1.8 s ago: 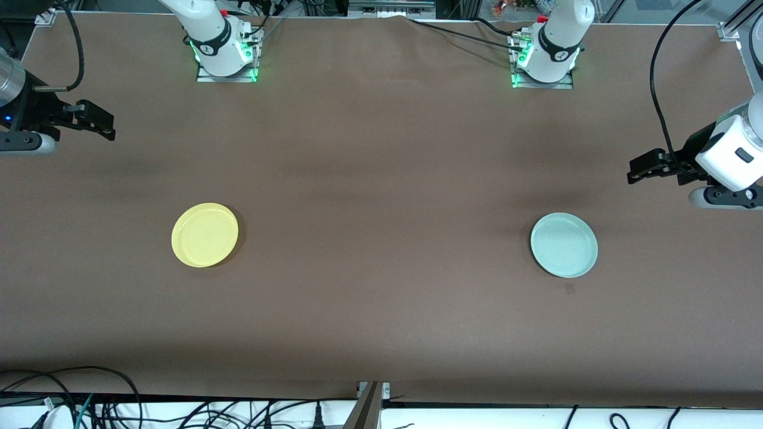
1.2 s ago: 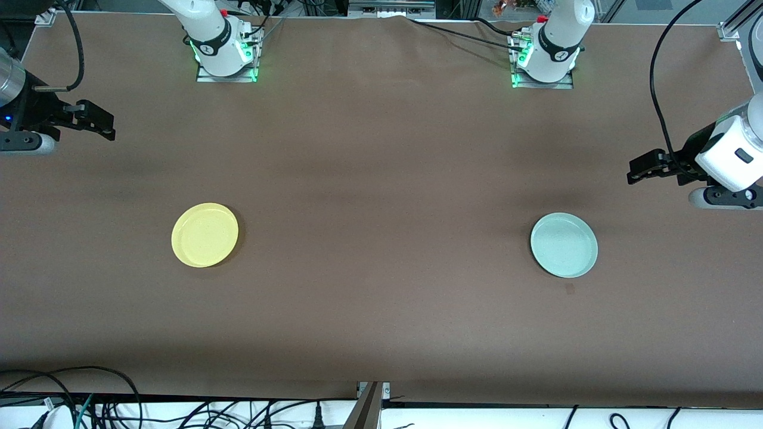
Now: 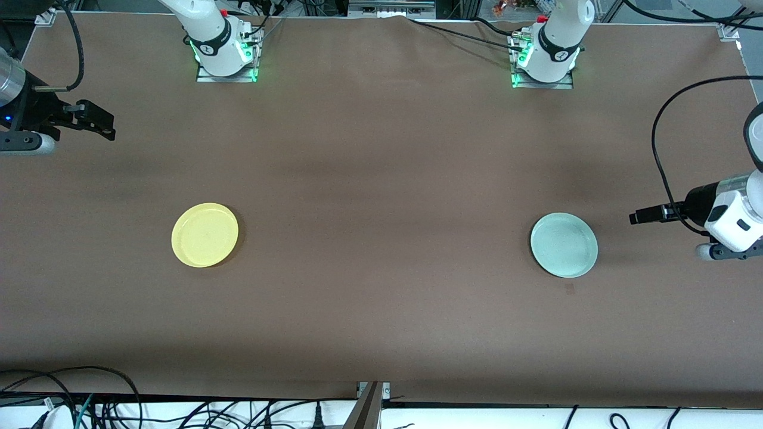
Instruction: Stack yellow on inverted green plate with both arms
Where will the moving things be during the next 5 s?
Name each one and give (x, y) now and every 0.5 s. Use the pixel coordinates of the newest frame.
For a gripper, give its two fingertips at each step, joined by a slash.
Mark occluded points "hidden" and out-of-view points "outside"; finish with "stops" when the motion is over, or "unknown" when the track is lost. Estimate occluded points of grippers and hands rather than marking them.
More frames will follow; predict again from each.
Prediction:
green plate: (564, 244) (564, 244) (564, 244) (564, 244) (564, 244) (564, 244) (561, 246) (558, 248) (559, 253) (559, 263) (552, 281)
robot's left gripper: (631, 220)/(666, 217) (620, 237)/(647, 236) (600, 243)/(623, 243) (591, 238)/(611, 239) (590, 241)/(609, 243) (587, 244)/(602, 246) (589, 246)/(590, 247) (588, 248)/(588, 248) (591, 256)/(592, 256) (597, 271)/(598, 272) (587, 294)/(588, 294)

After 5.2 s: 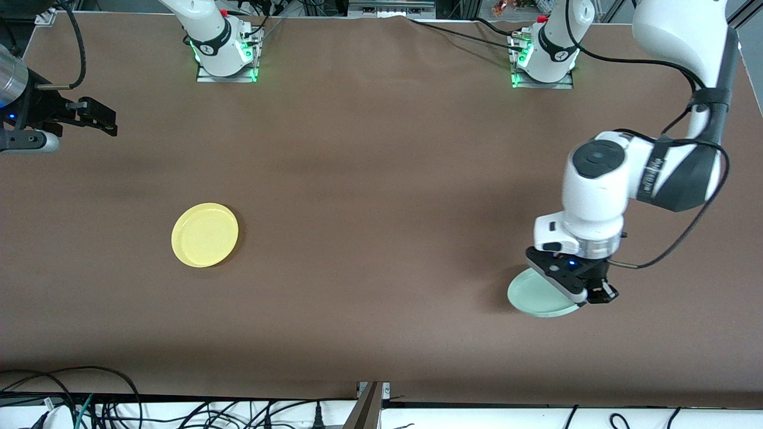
green plate: (547, 292) (520, 288) (494, 282) (467, 269) (453, 257) (444, 251) (439, 247) (432, 246) stops
robot's left gripper: (581, 302)/(581, 303) (547, 303)/(548, 304) (506, 281)/(507, 281) (474, 259)/(474, 259) (458, 245)/(459, 245) (445, 234)/(445, 234) (432, 222)/(433, 221) (412, 210)/(422, 211) (402, 208)/(420, 209) (441, 225)/(479, 231) (520, 240)/(564, 242)
robot's right gripper: (63, 132)/(113, 131) (64, 129)/(113, 129) (64, 128)/(114, 127) (65, 126)/(114, 126) (65, 125)/(115, 125) (65, 125)/(115, 125) (65, 125)/(115, 125) (65, 125)/(115, 124) (65, 123)/(114, 123) (79, 156)/(122, 159) (122, 213)/(156, 217)

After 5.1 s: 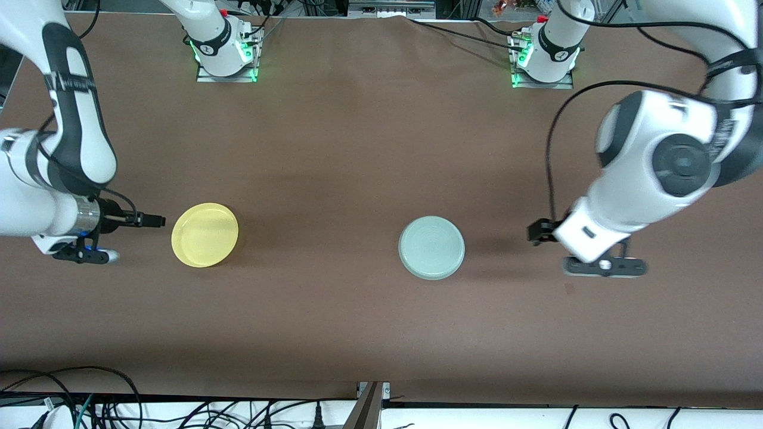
yellow plate: (205, 235) (205, 235) (208, 236) (222, 240) (285, 247) (371, 246) (420, 238) (430, 234) (432, 241) stops
robot's left gripper: (538, 240)/(581, 242) (607, 216)/(650, 214) (641, 194)/(686, 191) stops
robot's right gripper: (130, 218)/(162, 222) (144, 226)/(170, 231) (175, 234)/(185, 236) (186, 234)/(187, 235) (243, 241)/(243, 241) (360, 237)/(360, 237) (393, 222)/(394, 222) (398, 228)/(398, 228) (397, 229)/(412, 231) (353, 231)/(386, 234) (261, 223)/(299, 223)

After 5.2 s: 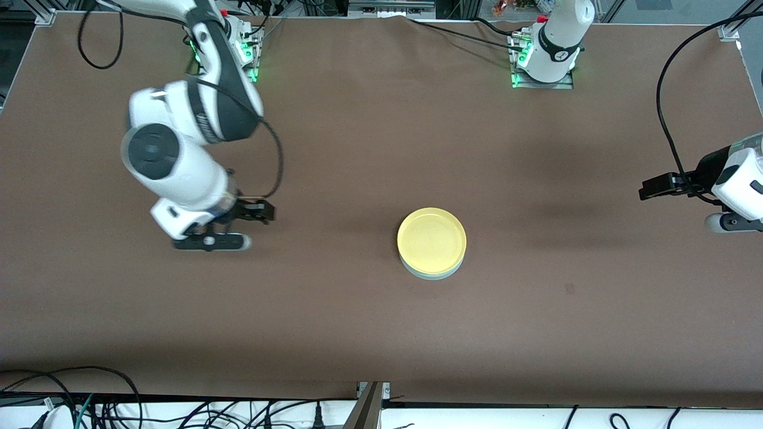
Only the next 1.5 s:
robot's right gripper: (226, 220)/(266, 220) (115, 182)/(159, 181) (69, 145)/(117, 145) unknown

